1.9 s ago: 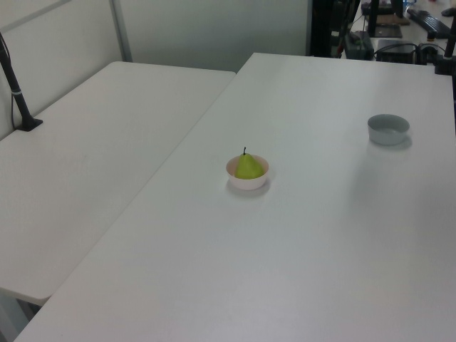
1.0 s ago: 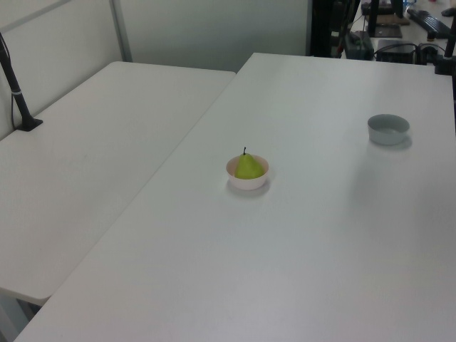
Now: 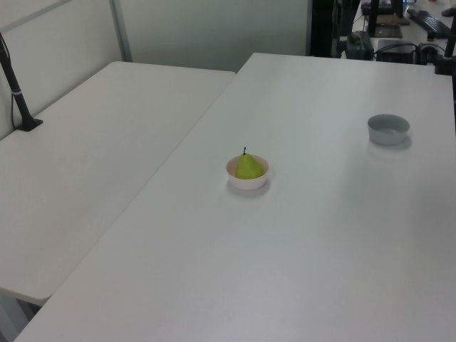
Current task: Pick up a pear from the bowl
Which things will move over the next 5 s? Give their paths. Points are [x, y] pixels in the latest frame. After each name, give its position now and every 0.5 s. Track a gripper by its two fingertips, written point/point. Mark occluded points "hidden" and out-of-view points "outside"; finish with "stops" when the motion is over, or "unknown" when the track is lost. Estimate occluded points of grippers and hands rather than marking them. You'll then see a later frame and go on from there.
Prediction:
green pear: [249, 169] [249, 169] [249, 169] [249, 169] [249, 169] [249, 169] [249, 169] [249, 169] [247, 166] [247, 145] [267, 118]
gripper: [336, 38]/[340, 50] [329, 53]/[336, 65] [305, 78]/[307, 92] [285, 106]/[279, 121] [270, 132]/[261, 148] [261, 147]/[251, 164] [258, 153]/[248, 170] [251, 161]/[244, 173] [250, 160]/[244, 170] [245, 136]/[238, 145] [268, 109]/[261, 118]

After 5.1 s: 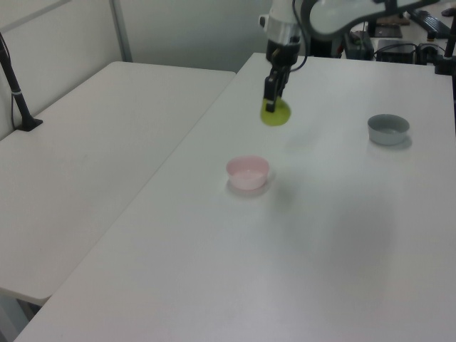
green pear: [275, 111] [309, 79] [329, 56] [338, 43] [330, 56] [311, 82] [295, 111] [294, 115] stops
gripper: [277, 102]/[271, 110] [309, 71]/[305, 79] [332, 42]/[330, 49] [341, 33]/[340, 39] [333, 46]/[331, 53] [312, 73]/[309, 81] [297, 104]/[293, 112] [295, 108]/[290, 117] [295, 93]/[288, 105] [316, 66]/[309, 76] [347, 44]/[334, 54]

